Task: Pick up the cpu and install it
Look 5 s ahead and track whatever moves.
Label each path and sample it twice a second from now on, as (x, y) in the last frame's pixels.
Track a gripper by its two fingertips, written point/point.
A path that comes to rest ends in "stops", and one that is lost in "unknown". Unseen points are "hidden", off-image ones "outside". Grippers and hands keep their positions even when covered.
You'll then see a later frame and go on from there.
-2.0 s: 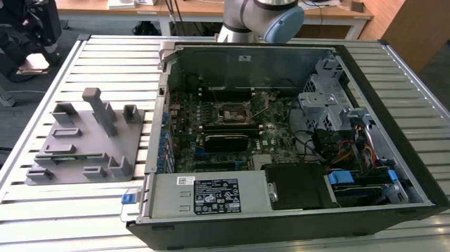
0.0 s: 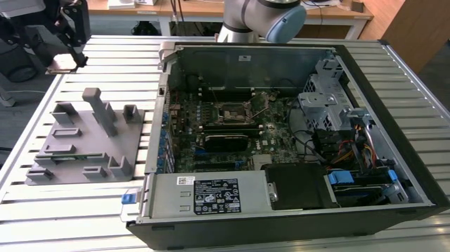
square silver CPU chip: (63, 64) (71, 64) (79, 64) (86, 64) (93, 64) (100, 64) (106, 64) (113, 64) (118, 64) (124, 64) (130, 64)
gripper: (84, 71)/(57, 71) (93, 71)/(65, 71) (99, 71)/(72, 71) (106, 70)/(79, 71) (112, 70)/(85, 71) (119, 70)/(92, 71) (125, 70)/(99, 71) (131, 70)/(105, 71) (136, 70)/(110, 71) (142, 70)/(116, 71) (148, 70)/(122, 71)

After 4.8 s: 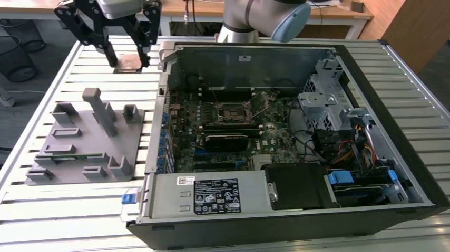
square silver CPU chip: (128, 64) (134, 64) (141, 64) (148, 64) (155, 64) (162, 64) (169, 64) (178, 64) (188, 64) (198, 64) (207, 64)
gripper: (146, 70)/(120, 71) (152, 70)/(126, 70) (158, 70)/(132, 70) (165, 70)/(139, 70) (171, 70)/(145, 70) (178, 70)/(152, 70) (184, 69)/(159, 70) (192, 69)/(167, 70) (204, 69)/(179, 70) (214, 69)/(189, 70) (222, 69)/(197, 70)

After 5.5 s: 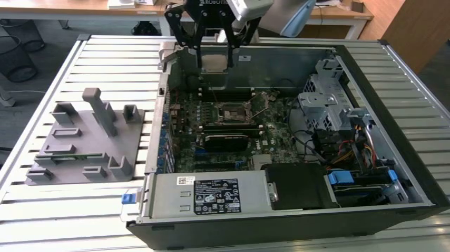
square silver CPU chip: (214, 64) (223, 64) (230, 64) (234, 64) stops
gripper: (228, 69)/(203, 70) (236, 69)/(211, 70) (243, 69)/(218, 70) (247, 70)/(223, 70) stops

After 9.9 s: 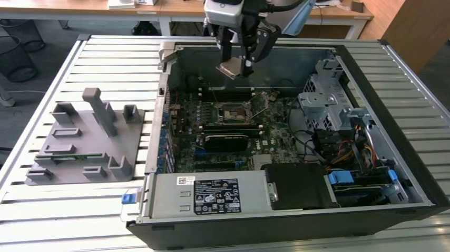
gripper: (244, 79)/(227, 68) (243, 80)/(227, 68) (242, 81)/(228, 68) (241, 81)/(229, 68) (240, 82)/(229, 68) (239, 82)/(230, 68) (238, 83)/(230, 68) (237, 83)/(231, 68) (236, 82)/(231, 68) (237, 83)/(231, 69) (236, 86)/(231, 72)

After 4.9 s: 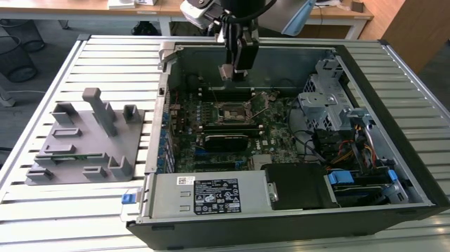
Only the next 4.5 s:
square silver CPU chip: (233, 72) (233, 74) (233, 76) (234, 78) (234, 80) stops
gripper: (236, 85)/(231, 71) (236, 88)/(231, 74) (236, 90)/(232, 76) (237, 92)/(232, 77) (237, 93)/(233, 79) stops

